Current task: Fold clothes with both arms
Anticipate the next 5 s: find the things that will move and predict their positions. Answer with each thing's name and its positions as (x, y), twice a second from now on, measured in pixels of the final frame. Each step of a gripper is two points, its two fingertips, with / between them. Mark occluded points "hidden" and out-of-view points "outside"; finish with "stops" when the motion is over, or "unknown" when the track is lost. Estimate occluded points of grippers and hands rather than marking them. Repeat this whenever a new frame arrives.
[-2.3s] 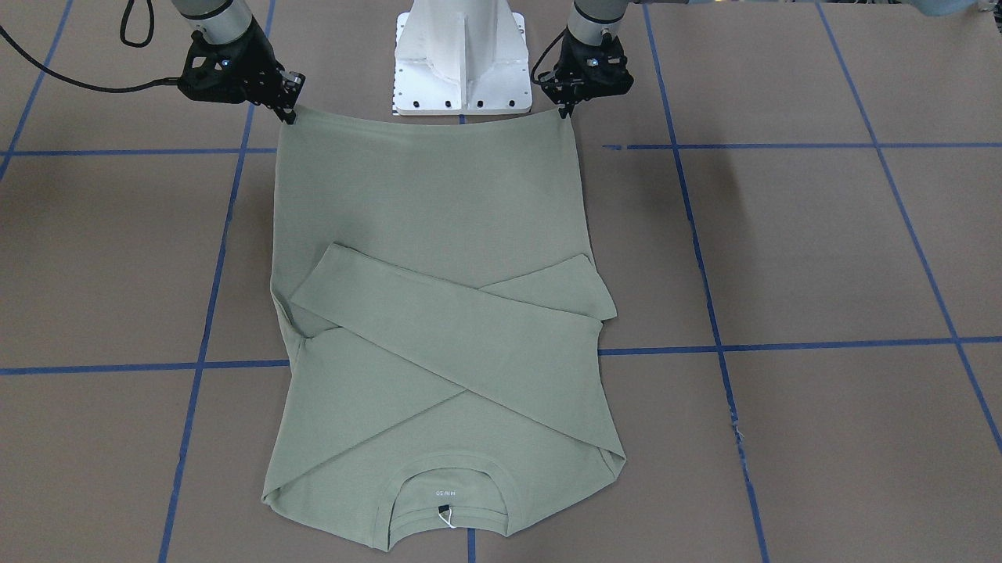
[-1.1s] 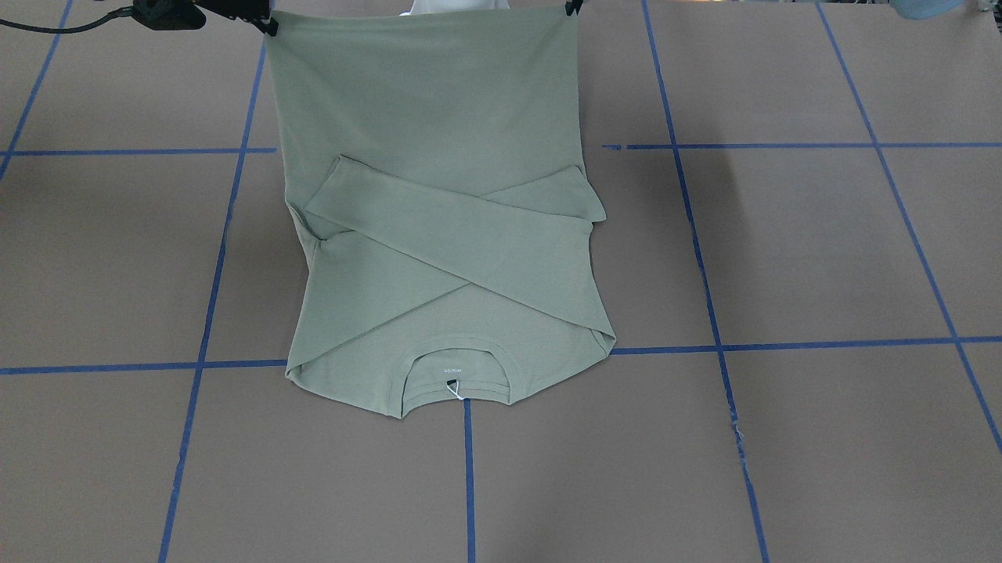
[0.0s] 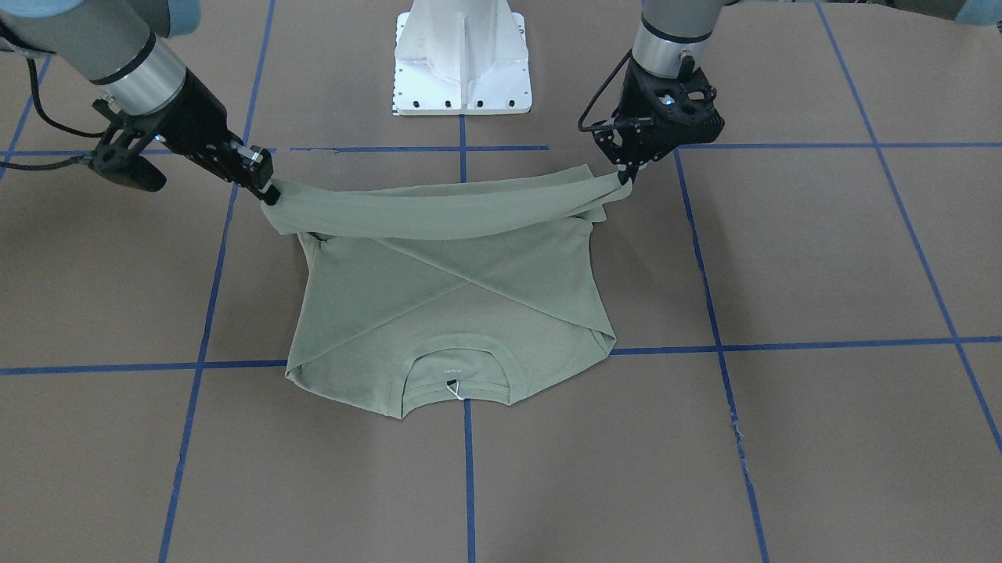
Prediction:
robot's left gripper: (624, 190)/(623, 190) (626, 252)/(624, 253) (632, 300)/(630, 300) (631, 316)/(630, 316) (626, 322)/(624, 322) (631, 327)/(629, 327) (637, 331)/(635, 331) (633, 331)/(631, 332) (639, 330)/(622, 333) (658, 322)/(604, 330) (656, 320)/(601, 327)
robot's right gripper: (275, 200)/(273, 200) (282, 283)/(281, 283) (287, 335)/(286, 334) (287, 352)/(286, 352) (290, 354)/(288, 353) (287, 360)/(285, 359) (291, 365)/(290, 364) (294, 364)/(293, 363) (301, 369)/(285, 361) (308, 353)/(260, 335) (295, 246)/(247, 236)

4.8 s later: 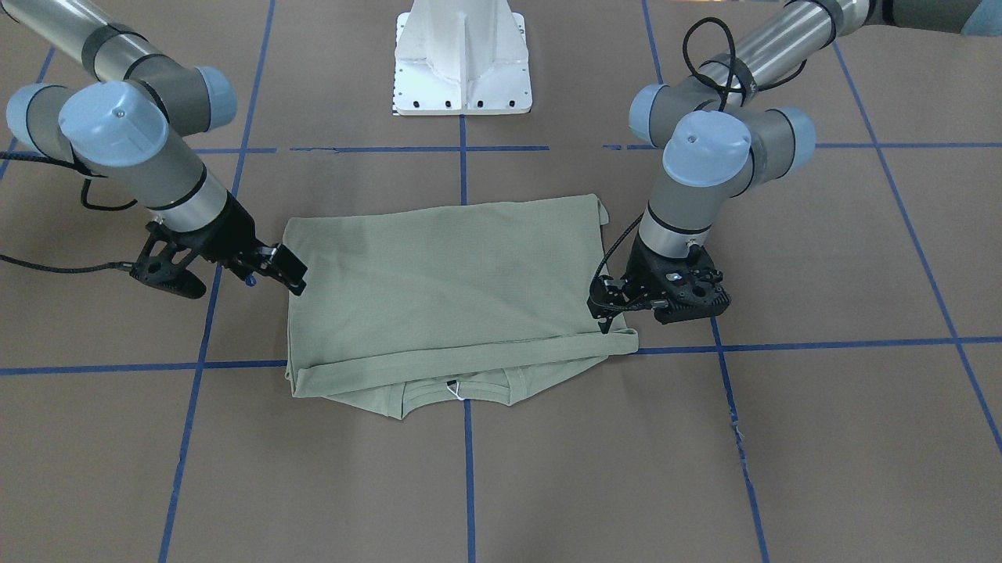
green long-sleeved shirt: (449, 299) (449, 299) (449, 299) (449, 299) (449, 299) (441, 288) (416, 256) (391, 223) (380, 210) stops
robot's left gripper: (657, 321)/(602, 328) (655, 320)/(600, 327) (654, 319)/(600, 326) (654, 319)/(599, 326) (655, 319)/(600, 326) (654, 319)/(600, 326) (654, 319)/(600, 325) (655, 318)/(601, 324) (654, 315)/(599, 322) (647, 307)/(593, 313) (635, 267)/(582, 269)
robot's right gripper: (299, 282)/(250, 270) (302, 232)/(255, 222) (307, 233)/(264, 225) (306, 234)/(270, 227) (294, 232)/(289, 231) (292, 225)/(292, 225) (284, 170)/(283, 170) (297, 100)/(296, 100) (285, 78)/(280, 76) (294, 92)/(258, 84) (292, 125)/(246, 119)

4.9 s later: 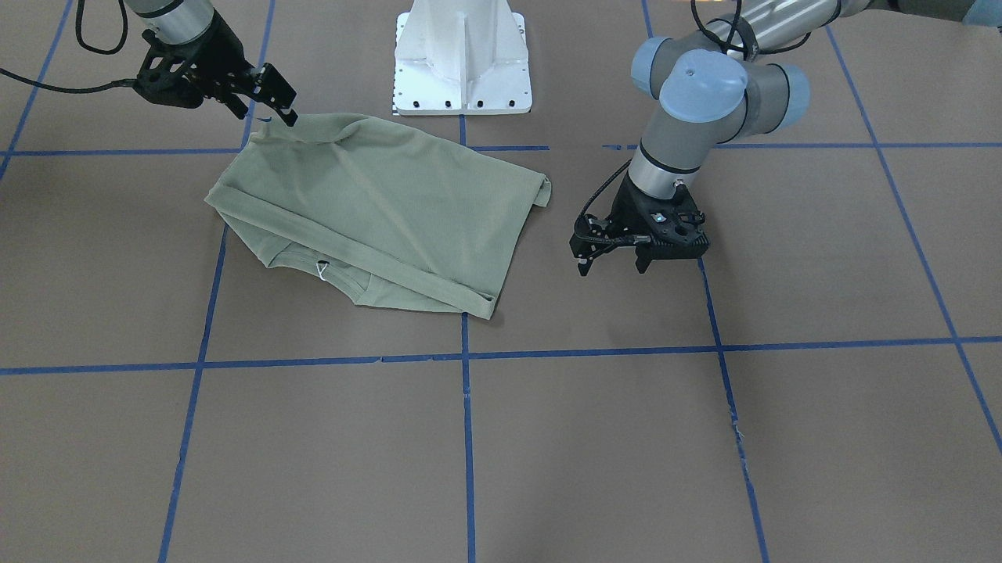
green long-sleeved shirt: (380, 213) (380, 213) (380, 213) (380, 213) (380, 213) (380, 213) (380, 213) (381, 214) (388, 220) (395, 226) (408, 251)
robot's left gripper: (635, 269)/(582, 271) (636, 261)/(583, 263) (643, 252)/(591, 254) (593, 184)/(546, 188) (545, 168)/(505, 174) (544, 180)/(516, 185) (544, 183)/(521, 187) (555, 181)/(523, 188) (544, 183)/(528, 187) (547, 200)/(544, 200) (562, 291)/(559, 292)
robot's right gripper: (293, 122)/(247, 116) (289, 131)/(244, 125) (293, 127)/(248, 123) (291, 134)/(246, 134) (281, 141)/(236, 141) (278, 145)/(234, 144) stops

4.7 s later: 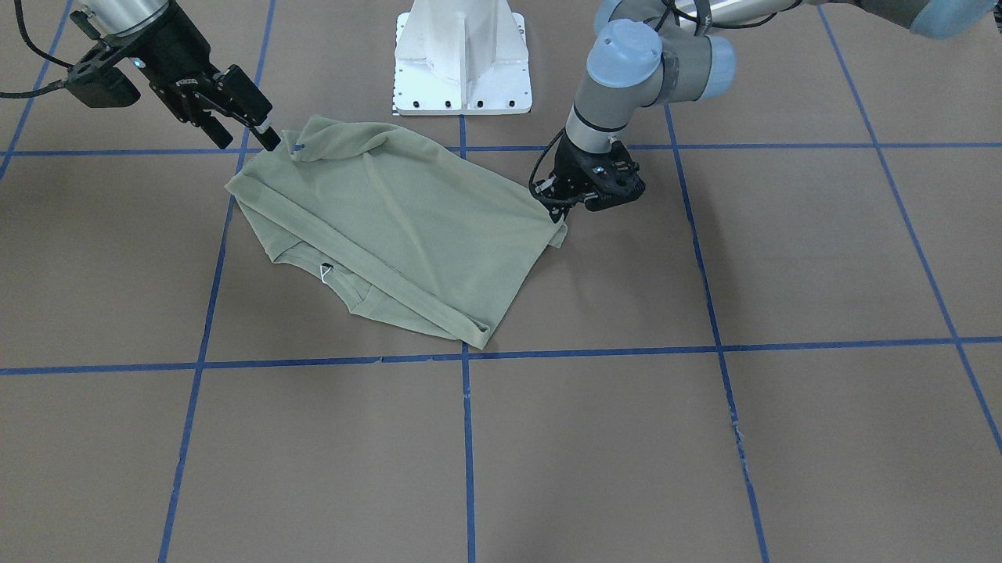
green long-sleeved shirt: (398, 228) (413, 263) (429, 298) (444, 332) stops
robot's left gripper: (559, 222)/(556, 223) (560, 334)/(557, 335) (555, 428)/(552, 429) (552, 456)/(539, 458) (593, 452)/(536, 457) (521, 360)/(466, 364) (467, 285)/(414, 292) (444, 246)/(395, 253) (459, 230)/(411, 238) (487, 191)/(440, 200) (520, 192)/(473, 201)
robot's right gripper: (275, 148)/(231, 147) (271, 150)/(227, 148) (265, 153)/(222, 150) (264, 161)/(221, 157) (266, 165)/(222, 160) (267, 166)/(223, 161) (246, 162)/(203, 157) (231, 161)/(188, 156) (229, 162)/(187, 157) (228, 166)/(185, 161) (226, 171)/(183, 165)

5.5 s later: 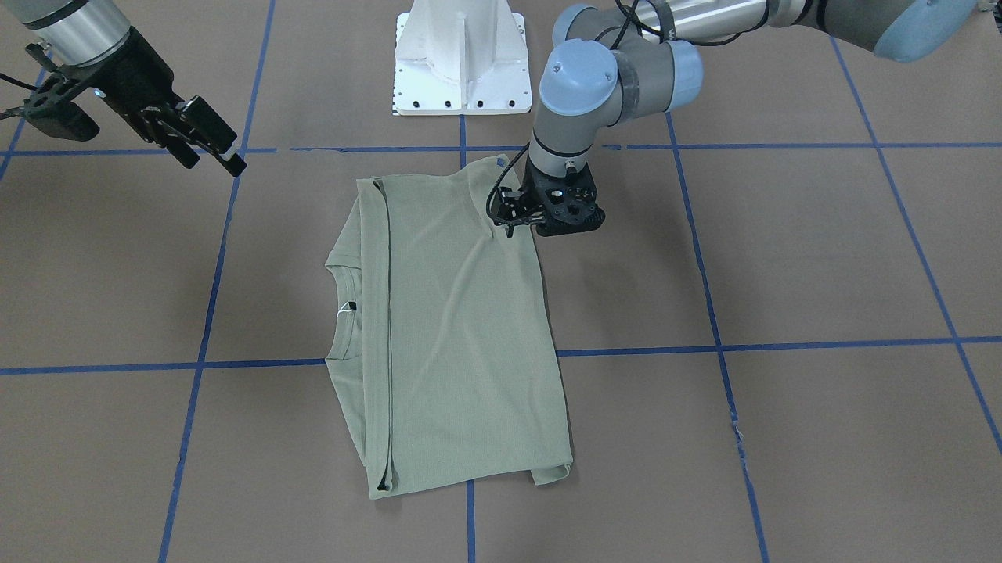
robot's left gripper: (559, 225)/(508, 231) (603, 228)/(548, 229) (610, 229)/(555, 228) (614, 233)/(560, 231) (614, 233)/(561, 231) (612, 232)/(559, 230) (610, 231)/(556, 228) (609, 231)/(556, 228) (609, 237)/(556, 234) stops
robot's right gripper: (234, 173)/(191, 166) (300, 174)/(251, 167) (390, 200)/(337, 195) (401, 195)/(349, 196) (389, 198)/(338, 199) (366, 205)/(314, 206) (320, 209)/(266, 207) (343, 214)/(288, 215) (384, 205)/(331, 210) (378, 210)/(326, 214) (367, 216)/(315, 220)

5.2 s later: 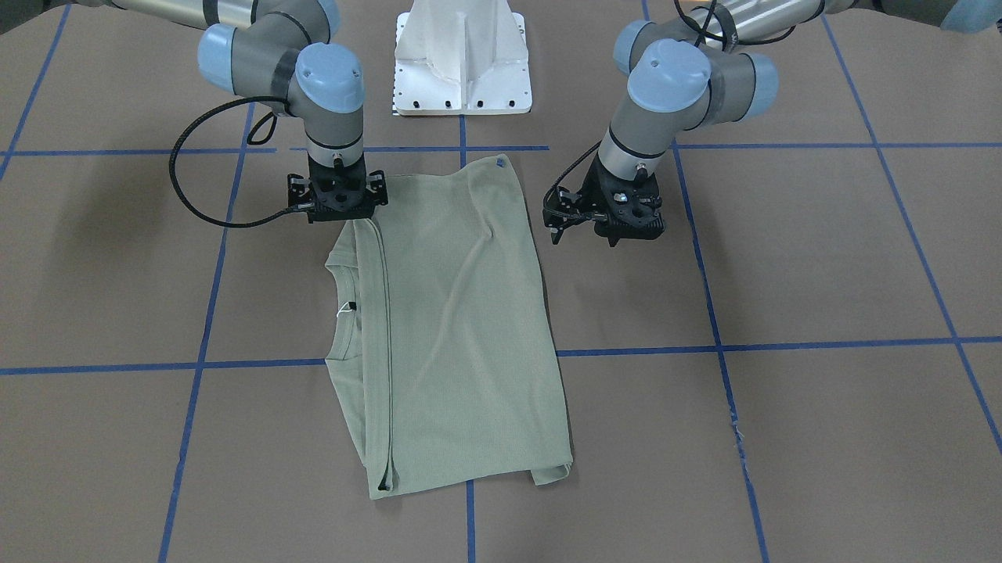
robot's left gripper: (607, 244)/(555, 241) (604, 242)/(552, 238) (602, 240)/(550, 236) (601, 240)/(549, 236) (599, 236)/(546, 231) (597, 229)/(543, 222) (595, 225)/(541, 217) stops
robot's right gripper: (364, 217)/(312, 221) (355, 221)/(303, 223) (329, 228)/(275, 229) (309, 233)/(253, 234) (288, 247)/(229, 250) (344, 273)/(284, 279) (373, 280)/(316, 287) (365, 281)/(309, 287) (352, 282)/(297, 288) (342, 285)/(286, 291) (324, 291)/(267, 299)

